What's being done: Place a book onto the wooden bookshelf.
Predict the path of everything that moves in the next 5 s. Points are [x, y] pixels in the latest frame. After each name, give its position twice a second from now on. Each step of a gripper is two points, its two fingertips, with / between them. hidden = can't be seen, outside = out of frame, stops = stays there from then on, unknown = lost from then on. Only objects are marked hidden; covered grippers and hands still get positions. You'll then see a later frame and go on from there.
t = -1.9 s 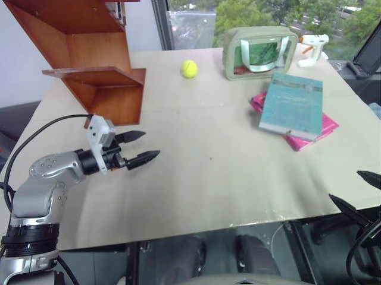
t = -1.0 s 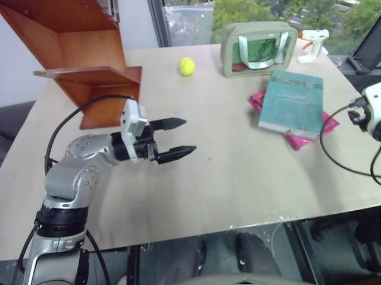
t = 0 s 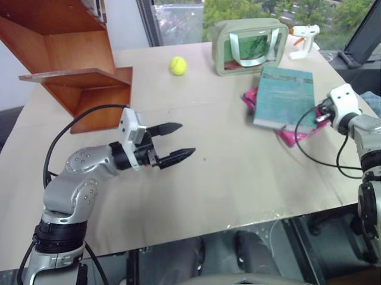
teal book: [285, 100] [279, 99] [275, 98] [275, 98] [275, 98] [276, 98] [277, 98] [279, 96] [280, 94] [281, 94] [283, 94]
pink book: [286, 113] [280, 110] [276, 109] stops
left gripper: [182, 125]/[196, 149] [178, 127]/[193, 151] [176, 128]/[191, 151] [181, 128]/[196, 152] [184, 126]/[198, 150] [185, 126]/[199, 149] [186, 125]/[200, 148] [188, 125]/[202, 148] [191, 125]/[204, 148] [191, 125]/[204, 149] [188, 127]/[202, 150]
right gripper: [315, 118]/[317, 110] [312, 124]/[314, 116] [319, 119]/[320, 111] [304, 104]/[303, 93] [264, 121]/[261, 112] [260, 126]/[255, 117] [268, 130]/[264, 121] [285, 128]/[282, 120] [302, 126]/[299, 119] [284, 111]/[281, 104] [255, 106]/[254, 100]

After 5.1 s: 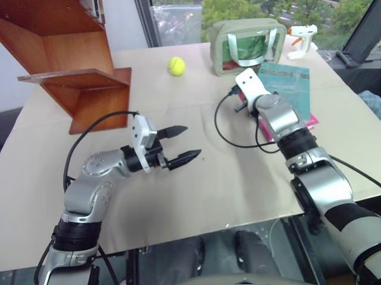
teal book: [283, 94] [291, 93] [292, 93] [297, 92] [296, 91] [298, 92] [292, 107] [294, 112] [294, 112] [289, 112] [293, 110]
left gripper: [188, 128]/[201, 150] [190, 123]/[204, 147] [193, 123]/[205, 148] [192, 123]/[204, 147] [190, 125]/[202, 148] [186, 125]/[199, 149] [189, 122]/[202, 145] [192, 119]/[204, 142] stops
right gripper: [249, 105]/[249, 99] [266, 118]/[263, 112] [274, 114]/[272, 108] [277, 107]/[276, 102] [286, 104]/[286, 99] [288, 106]/[289, 102] [282, 127]/[283, 122] [272, 127]/[273, 122] [305, 96]/[305, 91] [276, 97]/[276, 92] [318, 80]/[319, 76]

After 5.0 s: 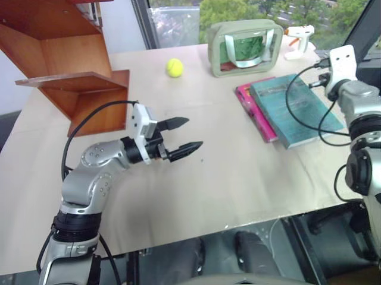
teal book: [293, 110] [285, 111] [278, 114] [270, 114] [257, 114] [241, 115] [221, 116] [216, 115] [205, 116] [194, 118] [195, 118]
pink book: [272, 108] [272, 108] [272, 108] [268, 108] [259, 109] [244, 111] [228, 113] [224, 113] [215, 114] [205, 114] [207, 114]
left gripper: [189, 119]/[203, 142] [185, 121]/[199, 143] [180, 119]/[195, 142] [179, 119]/[194, 142] [178, 119]/[193, 141] [175, 119]/[190, 142] [169, 120]/[184, 142] [163, 117]/[179, 139] [154, 116]/[170, 138] [148, 115]/[165, 133] [150, 114]/[166, 125]
right gripper: [318, 80]/[319, 76] [310, 102]/[310, 100] [304, 104]/[304, 102] [298, 112]/[298, 109] [285, 114]/[286, 112] [269, 115]/[270, 113] [260, 119]/[260, 116] [258, 115]/[258, 113] [239, 119]/[240, 116] [223, 123]/[228, 117] [214, 124]/[229, 109]

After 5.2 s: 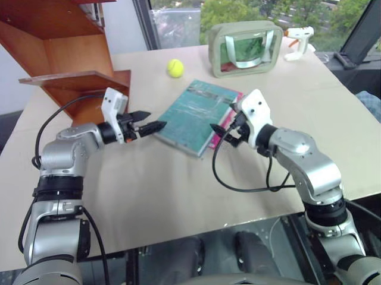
teal book: [196, 118] [196, 118] [197, 117] [205, 122] [210, 124] [213, 125] [209, 122] [202, 121] [200, 124] [203, 121] [207, 92]
left gripper: [151, 113]/[167, 122] [133, 117]/[148, 132] [156, 115]/[157, 120] [174, 133]/[169, 133] [182, 127]/[175, 131] [191, 123]/[182, 130] [195, 128]/[186, 133] [185, 132]/[180, 140] [183, 133]/[181, 145] [189, 130]/[185, 139] [191, 115]/[184, 121]
right gripper: [210, 125]/[230, 105] [201, 133]/[203, 122] [209, 135]/[220, 115] [232, 139]/[248, 120] [236, 147]/[251, 125] [237, 152]/[252, 127] [241, 152]/[258, 127] [241, 152]/[257, 128] [240, 151]/[255, 128] [244, 154]/[261, 130] [247, 149]/[264, 126]

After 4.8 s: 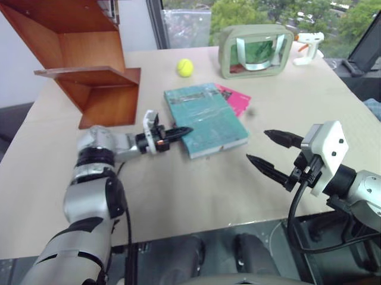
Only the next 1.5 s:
teal book: [205, 119] [195, 53] [130, 18] [89, 52]
left gripper: [193, 129]/[187, 135] [175, 82]/[168, 89] [111, 14]/[108, 25] [89, 45]/[88, 58]
right gripper: [246, 155]/[264, 132] [249, 139]/[266, 116] [257, 120]/[276, 96] [249, 102]/[268, 71]

